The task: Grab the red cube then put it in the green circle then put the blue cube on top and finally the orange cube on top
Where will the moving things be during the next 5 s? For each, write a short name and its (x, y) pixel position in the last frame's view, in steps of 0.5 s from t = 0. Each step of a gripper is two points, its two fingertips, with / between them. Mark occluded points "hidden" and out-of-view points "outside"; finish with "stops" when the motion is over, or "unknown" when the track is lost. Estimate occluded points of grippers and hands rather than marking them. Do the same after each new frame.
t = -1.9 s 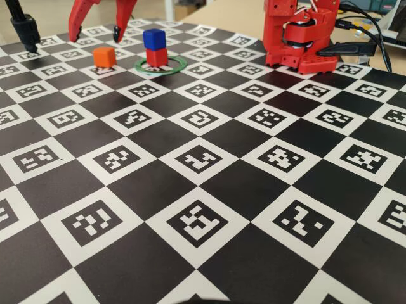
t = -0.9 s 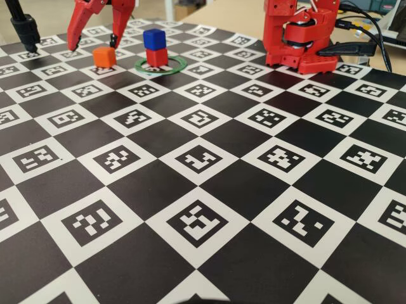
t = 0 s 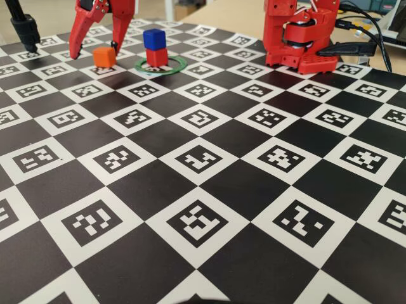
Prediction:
orange cube: (105, 57) (105, 57) (105, 57) (105, 57) (105, 57) (105, 57) (106, 57) (114, 57) (119, 54) (115, 38) (109, 15)
red robot gripper: (75, 58)/(115, 56) (79, 62)/(115, 57) (82, 65)/(115, 59) (85, 66)/(115, 59) (86, 68)/(113, 60) (90, 69)/(113, 60) (97, 69)/(113, 59) (108, 69)/(120, 59) (113, 65)/(124, 56) (108, 48)/(121, 40) (101, 24)/(116, 16)

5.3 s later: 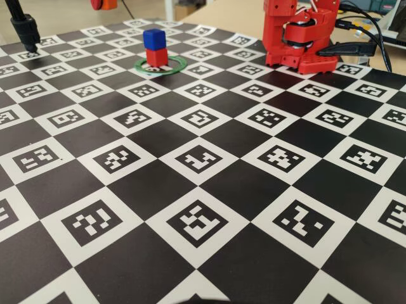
orange cube: (105, 1) hidden hidden hidden hidden (152, 1) (152, 3) (153, 10) (154, 14) (156, 17) (157, 20)
red robot gripper: (97, 9)/(112, 2) outside outside outside outside (140, 10)/(162, 7) (140, 13)/(162, 9) (141, 19)/(162, 15) (144, 24)/(163, 19) (146, 27)/(164, 21) (147, 30)/(165, 24)

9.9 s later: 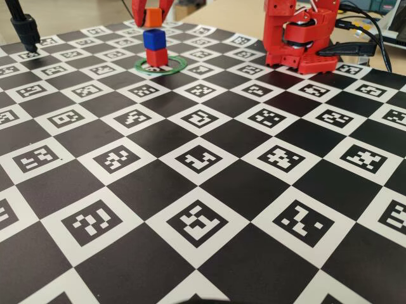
red robot gripper: (140, 27)/(160, 22) (141, 28)/(162, 24) (139, 32)/(165, 28) (134, 33)/(167, 30) (134, 25)/(168, 24) outside outside outside outside (237, 80)/(233, 80) (247, 80)/(242, 81)

